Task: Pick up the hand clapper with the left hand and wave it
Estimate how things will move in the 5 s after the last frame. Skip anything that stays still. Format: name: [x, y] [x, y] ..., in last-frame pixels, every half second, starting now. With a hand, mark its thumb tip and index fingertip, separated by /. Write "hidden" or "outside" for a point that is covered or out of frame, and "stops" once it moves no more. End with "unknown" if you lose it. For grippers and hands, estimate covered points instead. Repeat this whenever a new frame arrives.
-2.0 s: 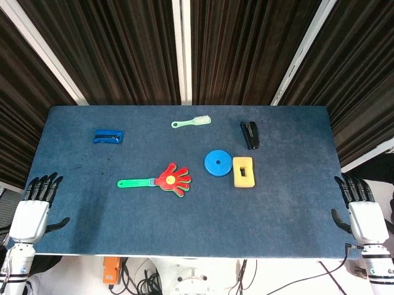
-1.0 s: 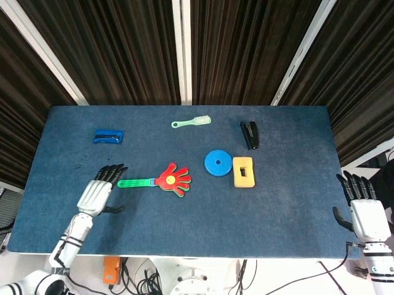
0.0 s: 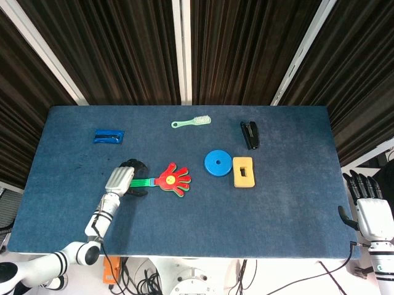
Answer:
red hand clapper with green handle: [158, 181] [160, 180] [160, 180] [161, 179] [161, 179] [155, 168] [150, 152] [124, 141] [111, 139] [115, 142] [136, 167]
left robot hand: [147, 193]/[148, 170] [150, 187]/[151, 176] [151, 187]/[151, 176] [150, 184]/[151, 175] [151, 185]/[151, 176] [143, 174]/[142, 163] [135, 167]/[136, 155] [122, 157]/[116, 141] [114, 157]/[106, 141] [114, 159]/[108, 144] [119, 168]/[122, 158]

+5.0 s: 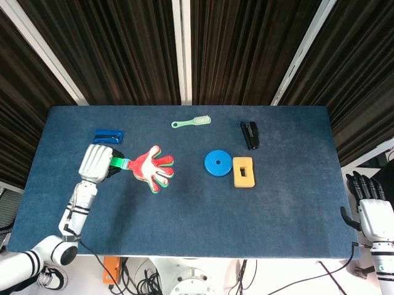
red hand clapper with green handle: [136, 167] [130, 156] [81, 131] [114, 158] [124, 168] [82, 133] [121, 175] [121, 166] [94, 139] [98, 157] [108, 163]
left robot hand: [119, 168]/[122, 158] [117, 165]/[116, 154] [98, 154]/[99, 141] [111, 165]/[111, 152] [119, 171]/[122, 161] [97, 152]/[97, 140] [118, 176]/[123, 167] [118, 172]/[123, 160] [105, 159]/[108, 146] [97, 163]/[98, 151] [107, 170]/[108, 158]

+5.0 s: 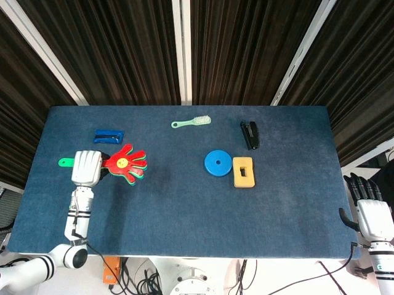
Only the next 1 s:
red hand clapper with green handle: [108, 163] [123, 179] [134, 186]
left robot hand: [107, 170]/[108, 158] [120, 181]/[123, 173] [129, 197]/[135, 160]

